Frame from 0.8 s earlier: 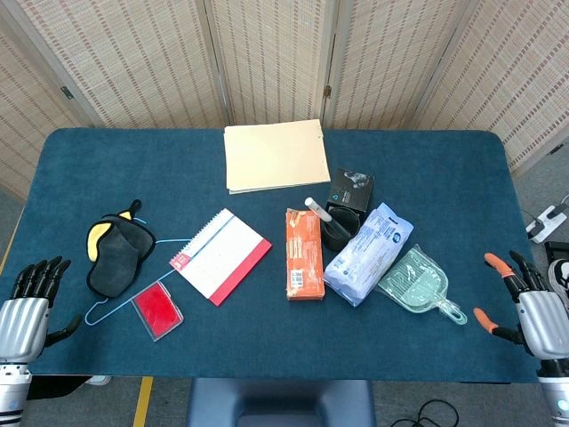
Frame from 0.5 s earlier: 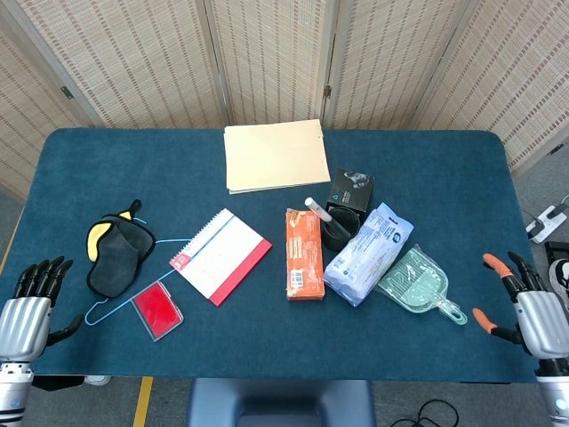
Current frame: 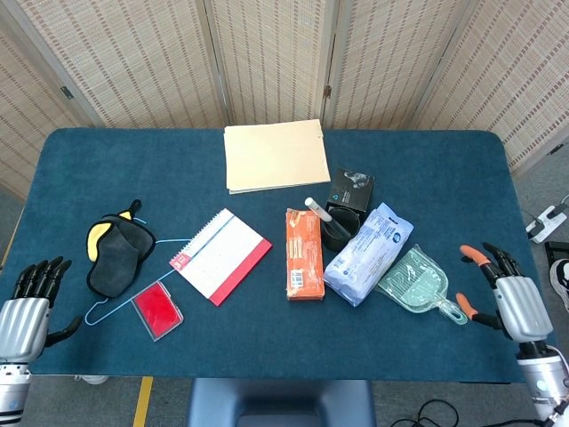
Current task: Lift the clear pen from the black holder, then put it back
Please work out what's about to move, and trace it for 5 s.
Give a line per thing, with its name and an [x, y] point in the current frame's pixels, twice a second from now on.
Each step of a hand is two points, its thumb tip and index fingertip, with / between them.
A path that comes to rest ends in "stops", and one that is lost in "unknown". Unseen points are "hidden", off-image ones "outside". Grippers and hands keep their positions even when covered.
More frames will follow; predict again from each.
clear pen with white cap: [328, 218] [328, 218] [328, 218] [328, 218] [328, 218] [327, 219] [347, 214] [371, 211] [386, 213] [392, 217] [398, 217]
left robot hand: [80, 317]/[70, 261] [76, 319]/[65, 263] [74, 322]/[62, 266] [72, 322]/[60, 266] [71, 322]/[57, 267] [69, 323]/[55, 268] [72, 321]/[60, 266] [76, 320]/[66, 264] [80, 318]/[70, 262] stops
right robot hand: [458, 294]/[461, 247] [401, 258]/[399, 225] [347, 228]/[344, 201] [330, 223]/[329, 205] [324, 221]/[325, 207] [322, 221]/[323, 207] [345, 218]/[345, 204] [371, 216]/[370, 202] [385, 219]/[385, 205] [391, 223]/[391, 208] [397, 223]/[397, 209]

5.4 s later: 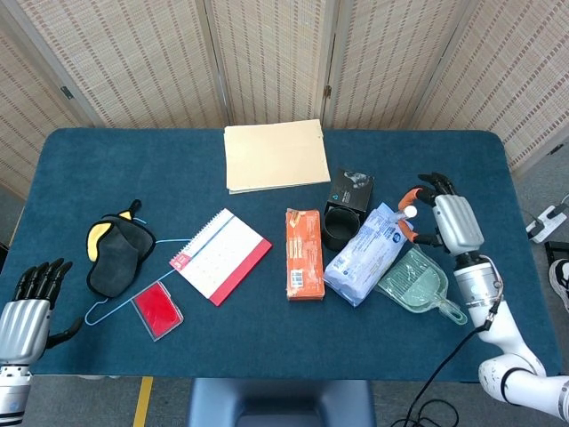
clear pen with white cap: [403, 214] [399, 216] [410, 212] [399, 216] [410, 213] [394, 213] [366, 211] [353, 209] [344, 213] [340, 213] [340, 207]
right robot hand: [400, 222]/[400, 207] [400, 222]/[399, 207] [408, 219]/[408, 204] [400, 222]/[399, 207] [408, 218]/[409, 203] [394, 219]/[393, 206] [367, 214]/[365, 201] [351, 213]/[351, 200] [342, 219]/[345, 201] [350, 223]/[353, 191] [376, 228]/[377, 173]

